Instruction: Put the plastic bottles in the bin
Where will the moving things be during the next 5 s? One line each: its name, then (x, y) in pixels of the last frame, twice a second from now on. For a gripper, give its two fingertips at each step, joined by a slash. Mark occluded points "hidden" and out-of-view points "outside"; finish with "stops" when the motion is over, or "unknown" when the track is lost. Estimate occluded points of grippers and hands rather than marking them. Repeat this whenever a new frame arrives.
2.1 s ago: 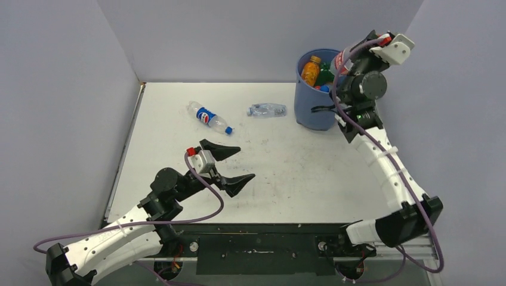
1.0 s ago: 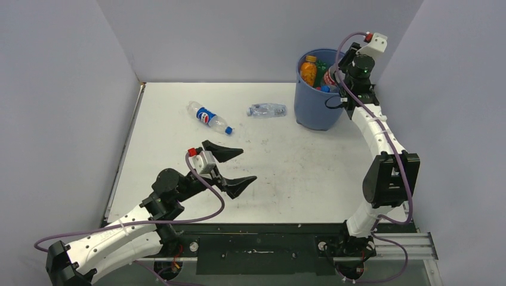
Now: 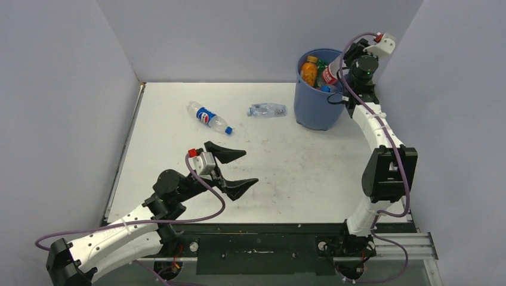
red-capped plastic bottle: (333, 72) (333, 73) (333, 73) (334, 74) (335, 76) (337, 78) stops
robot's left gripper: (246, 152)/(258, 178) (248, 153)/(259, 179) (247, 153)/(258, 179) (247, 153)/(258, 179) (247, 153)/(258, 179) (247, 153)/(258, 180) (247, 154)/(258, 180) (248, 154)/(258, 181) (249, 155)/(259, 181) (241, 149)/(256, 170) (213, 134)/(236, 136)
robot's right gripper: (355, 45)/(362, 49) (352, 50)/(359, 53) (347, 55)/(356, 58) (360, 49)/(370, 53) (354, 62)/(363, 65) (347, 65)/(362, 71) (351, 67)/(368, 77) (355, 68)/(361, 72) (344, 70)/(349, 74) (338, 54)/(352, 63) (287, 118)/(302, 119)

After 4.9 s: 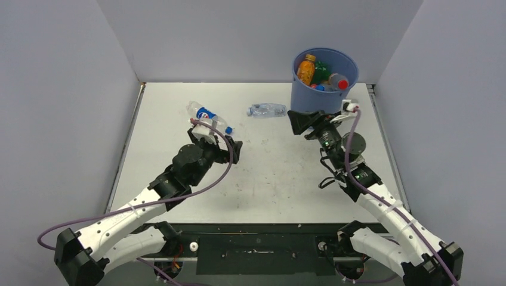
Pepsi bottle with blue cap: (209, 118) (209, 118) (209, 118) (208, 121) (207, 125) (215, 124) (222, 125) (224, 132) (225, 137) (225, 137) (238, 131)
robot's left gripper: (217, 136)/(240, 141) (194, 130)/(210, 115) (203, 124)/(217, 109) (205, 129)/(217, 116) (208, 131)/(216, 123) (212, 111)/(219, 112) (231, 131)/(232, 138) (234, 138)/(235, 147) (235, 143)/(235, 154) (235, 143)/(236, 153) (223, 131)/(232, 151)
robot's right gripper: (290, 111)/(306, 111) (279, 152)/(294, 151) (277, 165)/(292, 164) (278, 161)/(293, 160) (281, 157)/(296, 156) (240, 188)/(256, 173) (231, 170)/(252, 156) (224, 168)/(240, 154) (230, 173)/(245, 156) (230, 171)/(236, 163) (244, 167)/(250, 161)

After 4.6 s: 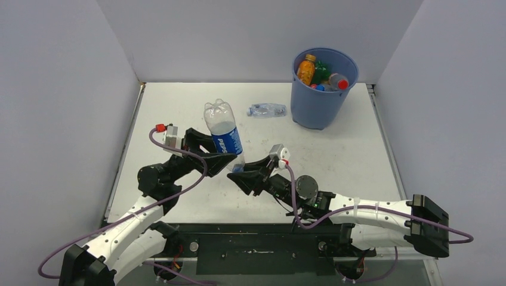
Pepsi bottle with blue cap: (225, 137) (241, 130) (253, 129) (244, 154) (240, 167) (239, 171) (239, 170) (246, 157) (239, 151) (239, 154) (238, 157)
robot's left gripper: (235, 142)/(236, 153) (216, 127)/(228, 145) (219, 131)/(241, 154) (226, 139)/(233, 158) (243, 152)/(239, 167) (244, 154)/(241, 165) (242, 156)/(242, 165) (247, 153)/(253, 165) (253, 158)/(256, 168) (253, 161)/(255, 171) (251, 163)/(254, 173)
robot's right gripper: (230, 171)/(234, 165) (255, 164)/(262, 158) (268, 170)/(276, 165) (266, 188)/(272, 183) (268, 195)/(274, 189) (269, 198)/(275, 192) (259, 189)/(276, 169) (287, 158)/(302, 138) (239, 151)/(258, 132) (229, 127)/(243, 115) (228, 128)/(236, 121)

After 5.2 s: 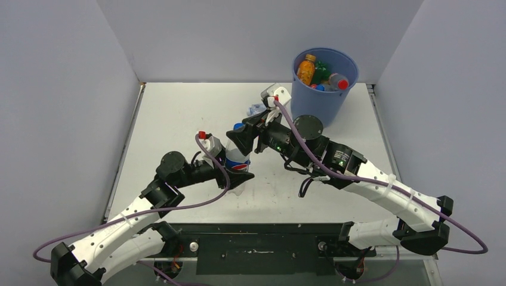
Pepsi bottle with blue cap: (238, 158) (243, 159) (273, 125) (302, 91) (326, 62) (325, 57) (325, 55) (324, 61) (325, 69) stops
robot's left gripper: (250, 162)/(254, 173) (246, 154)/(255, 177) (232, 144)/(247, 164) stops
robot's right gripper: (228, 131)/(242, 120) (235, 131)/(242, 124) (321, 48)/(334, 49) (347, 30)/(357, 34) (347, 36)/(356, 40) (344, 36)/(353, 39) (334, 27)/(344, 30) (344, 31)/(354, 34) (332, 52)/(345, 55) (332, 53)/(344, 55) (332, 49)/(341, 51)

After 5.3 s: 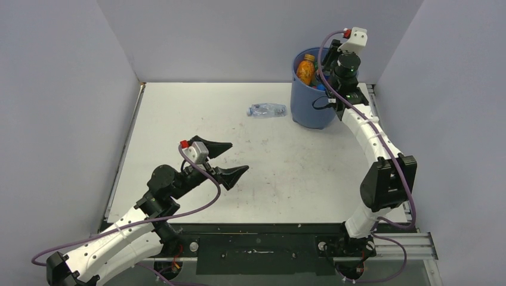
small clear water bottle: (267, 111) (267, 111) (267, 111) (267, 111) (267, 111) (267, 111) (267, 112) (268, 115) (266, 121) (269, 143) (271, 165)
robot's left gripper: (232, 144)/(248, 165) (233, 144)/(248, 165) (233, 144)/(249, 164) (224, 127)/(247, 137) (245, 110)/(259, 127) (251, 103)/(256, 123) (258, 103)/(261, 122) (262, 110)/(264, 120) (253, 120)/(258, 130) (260, 141)/(266, 148) (261, 154)/(267, 168)
robot's right gripper: (331, 50)/(339, 51) (322, 56)/(341, 60) (323, 43)/(348, 52) (336, 96)/(358, 103) (319, 151)/(335, 154) (308, 165)/(325, 167) (303, 171)/(320, 174) (302, 172)/(318, 175) (302, 168)/(318, 168) (279, 147)/(293, 140) (275, 140)/(294, 131)

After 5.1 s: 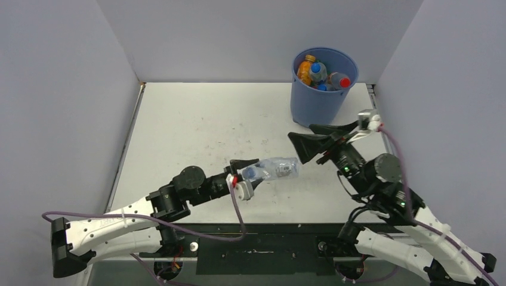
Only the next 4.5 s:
small clear water bottle: (271, 169) (265, 183) (263, 186) (261, 190) (271, 162) (278, 144) (276, 145) (269, 145) (261, 144) (263, 145)
robot's left gripper: (259, 161)/(263, 175) (251, 167)/(248, 174) (256, 175)/(251, 180) (256, 175)/(251, 181) (230, 142)/(249, 168) (261, 154)/(272, 181) (271, 160)/(277, 183) (275, 167)/(277, 175) (256, 158)/(261, 166) (252, 157)/(257, 165)
robot's right gripper: (288, 133)/(309, 124) (269, 178)/(286, 163) (259, 192)/(273, 175) (256, 188)/(257, 185) (272, 156)/(276, 152) (272, 146)/(275, 141) (275, 147)/(275, 142) (269, 156)/(272, 141) (289, 123)/(306, 104) (256, 122)/(271, 112)

